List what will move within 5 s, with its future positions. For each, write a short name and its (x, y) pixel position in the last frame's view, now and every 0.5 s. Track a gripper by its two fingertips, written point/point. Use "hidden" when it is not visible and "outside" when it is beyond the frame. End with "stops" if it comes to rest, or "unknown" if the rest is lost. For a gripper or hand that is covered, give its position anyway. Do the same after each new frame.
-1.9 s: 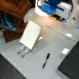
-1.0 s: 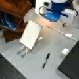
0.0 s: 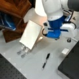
white spiral notebook: (31, 35) (31, 35) (31, 35) (31, 35) (31, 35) (31, 35) (31, 34) (30, 34) (30, 35) (32, 37) (34, 43)
gripper: (58, 39)/(69, 41) (59, 44)/(69, 45) (60, 45)/(69, 45) (60, 46)/(67, 46) (62, 49)/(69, 48) (62, 52)/(68, 50) (62, 51)/(68, 48) (62, 51)/(68, 48) (64, 50)/(66, 49) (64, 49)/(65, 49) (65, 50)/(65, 49)

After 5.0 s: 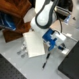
black box lid with white handle: (72, 64) (72, 64) (72, 64) (72, 64) (72, 64) (72, 64) (72, 64) (72, 64) (73, 63) (74, 62) (75, 61)
gripper: (64, 50)/(65, 49) (63, 50)/(67, 48) (64, 51)/(69, 48) (65, 52)/(70, 49) (65, 52)/(70, 49) (68, 51)/(69, 51) (69, 51)/(69, 51) (68, 50)/(69, 50) (69, 50)/(70, 49) (72, 47)/(73, 47) (77, 44)/(78, 43)

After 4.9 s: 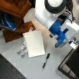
black box lid with white handle: (75, 61) (77, 61) hidden hidden hidden hidden hidden hidden hidden hidden hidden
gripper: (76, 44)/(77, 44) outside outside outside outside outside outside outside outside outside outside

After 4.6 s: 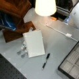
gripper: outside outside outside outside outside (78, 30)/outside (73, 24)/outside (72, 19)/outside (71, 16)/outside (72, 14)/outside (73, 16)/outside

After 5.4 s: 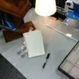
gripper: (73, 18)/outside (72, 21)/outside (72, 21)/outside (75, 23)/(76, 24) (75, 24)/(75, 24) (75, 26)/(75, 26) (74, 28)/(74, 28) (73, 29)/(73, 29) (73, 31)/(73, 31) (73, 32)/(73, 32) (71, 34)/(71, 34)

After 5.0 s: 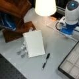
gripper: (71, 34)/(71, 34) (70, 36)/(70, 36) (70, 36)/(70, 36) (72, 35)/(72, 35) (76, 30)/(76, 30) (77, 30)/(77, 30) (78, 34)/(78, 34) (77, 33)/(77, 33) (77, 33)/(77, 33) (76, 33)/(77, 33) (75, 32)/(75, 32)

